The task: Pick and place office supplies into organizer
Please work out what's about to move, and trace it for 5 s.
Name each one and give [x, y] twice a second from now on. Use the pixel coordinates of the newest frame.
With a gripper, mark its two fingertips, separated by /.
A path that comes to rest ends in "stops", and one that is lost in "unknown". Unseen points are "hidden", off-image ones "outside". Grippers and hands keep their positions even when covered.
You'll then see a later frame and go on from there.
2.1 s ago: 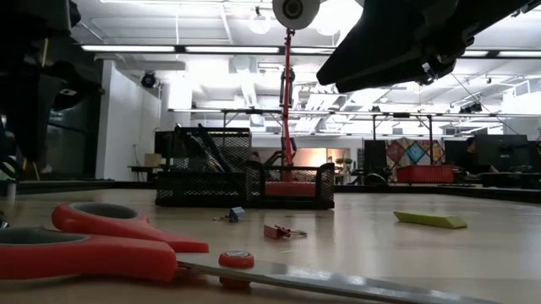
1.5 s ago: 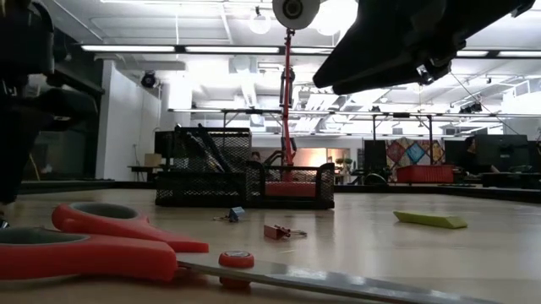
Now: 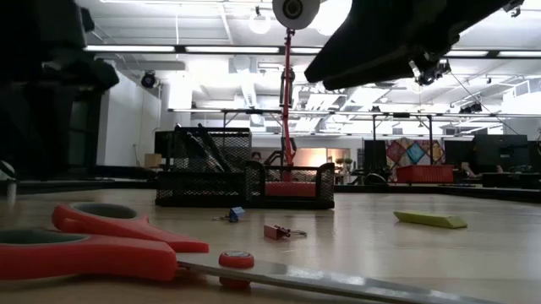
slim black click pen: [89, 171] [110, 124] [129, 96] [140, 94] [147, 88] [156, 72] [154, 73] [157, 71] [168, 68] [178, 71] [186, 74]
robot's left gripper: [56, 153]/[46, 156] [86, 99]/[74, 100] [104, 87]/[91, 87] [106, 78]/[96, 78] [105, 71]/[96, 71] [111, 61]/[104, 60] [108, 62]/[101, 61] [110, 60]/[104, 59] [134, 66]/[129, 66] [147, 74]/[143, 74] [150, 73]/[145, 74]
robot's right gripper: [307, 78]/[323, 87] [253, 96]/[261, 109] [223, 30]/[230, 61] outside/[210, 25] [196, 17]/[192, 79] [179, 57]/[179, 109] [170, 51]/[170, 105] [163, 34]/[162, 94] [157, 25]/[156, 87] [159, 34]/[160, 96] [162, 74]/[162, 78]

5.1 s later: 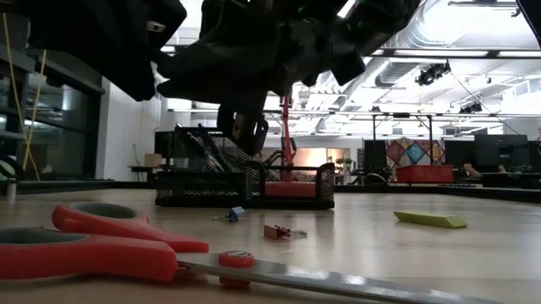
slim black click pen: [188, 74] [165, 74] [161, 84] [160, 54] [160, 40] [161, 32] [162, 35] [162, 35] [159, 25] [157, 19] [155, 19]
robot's left gripper: [150, 73]/[148, 73] [121, 6]/[104, 4] outside outside outside outside outside outside outside outside outside
robot's right gripper: [161, 78]/[161, 86] [161, 97]/[161, 100] [150, 112]/[150, 114] [143, 68]/[144, 69] [143, 56]/[145, 57] [135, 36]/[137, 38] [137, 40]/[139, 42] [137, 40]/[139, 42] [130, 20]/[132, 22] [129, 18]/[131, 20] [125, 14]/[127, 16]

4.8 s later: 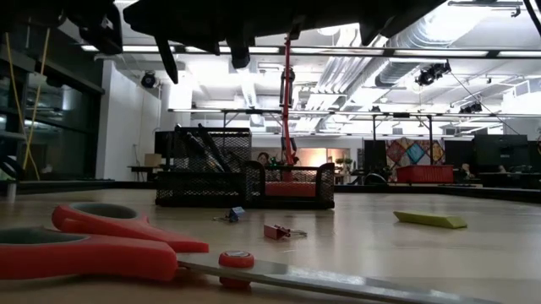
slim black click pen: [156, 19] [154, 19] [153, 20] [161, 28] [200, 56] [220, 79] [216, 104] [208, 130] [203, 145] stops
robot's left gripper: outside outside outside outside [207, 16]/[208, 13] [227, 52]/[228, 49] [226, 74]/[230, 66] [225, 45]/[226, 32] outside outside outside
robot's right gripper: [127, 16]/[129, 18] [125, 15]/[127, 17] [128, 34]/[140, 45] [173, 117]/[191, 121] [210, 105]/[229, 113] [223, 89]/[242, 99] [219, 90]/[239, 100] [220, 90]/[240, 98] [212, 102]/[233, 112] [155, 101]/[178, 118] [66, 113]/[98, 123]

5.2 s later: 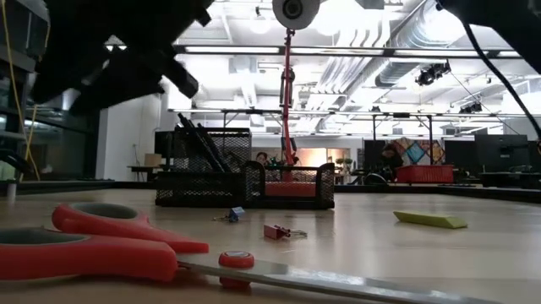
robot's left gripper: outside outside outside outside [8, 152]/outside outside outside outside outside outside outside
robot's right gripper: [34, 100]/[69, 113] [79, 143]/[112, 139] outside outside outside outside outside outside/[291, 5] [252, 63]/[256, 85] [196, 55]/[203, 81] [202, 46]/[208, 74]

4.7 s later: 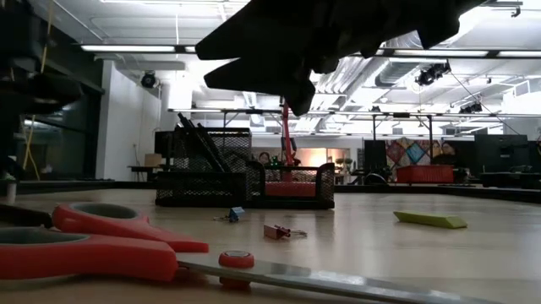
thick black pen: [19, 216] [19, 216] [34, 212] [37, 210] [34, 213] [37, 215] [45, 215] [70, 208] [55, 213] [66, 213] [87, 197]
robot's left gripper: outside outside outside [1, 184]/outside outside [10, 178]/outside [21, 177]/outside [14, 188]/outside outside [18, 193]/[17, 193] [32, 189]/[31, 189]
robot's right gripper: [198, 53]/[205, 79] [205, 49]/[212, 76] [209, 59]/[215, 83] [210, 73]/[218, 93] [217, 91]/[226, 108] [223, 102]/[232, 118] stops

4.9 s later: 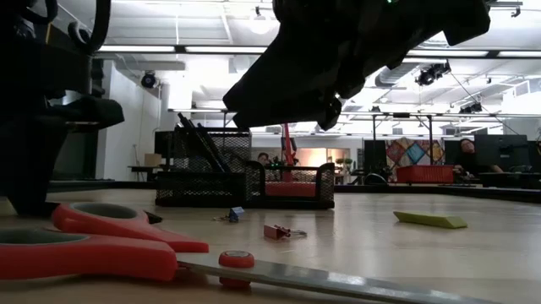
thick black pen: [85, 212] [93, 156] [103, 119] [116, 106] [131, 97] [151, 81] [150, 62] [129, 43] [138, 62] [182, 102] [200, 112]
robot's left gripper: [27, 190]/[26, 190] [30, 147]/[30, 147] [43, 106]/[43, 106] [60, 103]/[60, 103] [81, 101]/[81, 101] [88, 98]/[88, 98] [119, 69]/[119, 69] [97, 67]/[97, 67] [79, 103]/[79, 103] [127, 108]/[127, 108] [151, 112]/[151, 112]
robot's right gripper: [226, 105]/[234, 122] [228, 117]/[237, 130] [203, 67]/[204, 97] [205, 60]/[204, 106] [168, 57]/[167, 109] [164, 67]/[166, 119] [166, 66]/[167, 121] [168, 66]/[169, 121] [165, 56]/[167, 113] [165, 62]/[168, 123] [171, 74]/[173, 134]

